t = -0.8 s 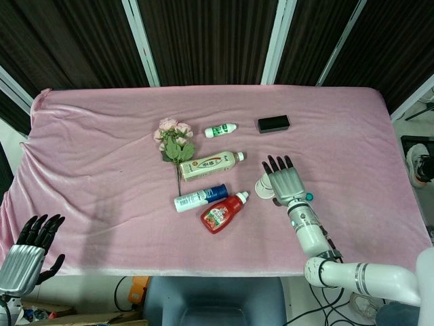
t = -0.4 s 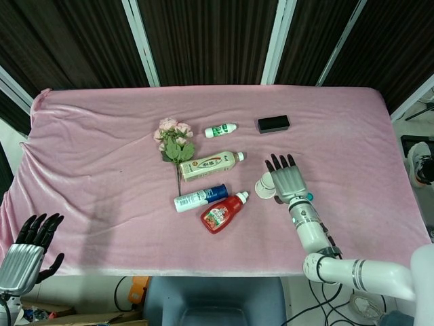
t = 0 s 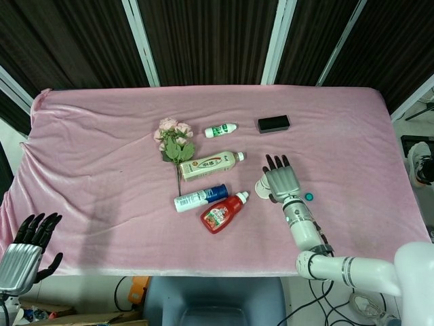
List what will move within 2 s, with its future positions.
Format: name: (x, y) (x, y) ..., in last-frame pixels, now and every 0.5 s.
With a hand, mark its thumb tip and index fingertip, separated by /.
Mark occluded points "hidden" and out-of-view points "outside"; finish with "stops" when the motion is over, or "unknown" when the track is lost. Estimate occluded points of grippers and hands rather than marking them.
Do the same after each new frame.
white paper cup: (267, 186) (287, 191) (303, 194) (309, 194) (309, 194)
right robot hand: (271, 195)/(264, 168) (292, 199)/(286, 174) (308, 201)/(303, 178) (318, 206)/(312, 177) (322, 215)/(315, 174)

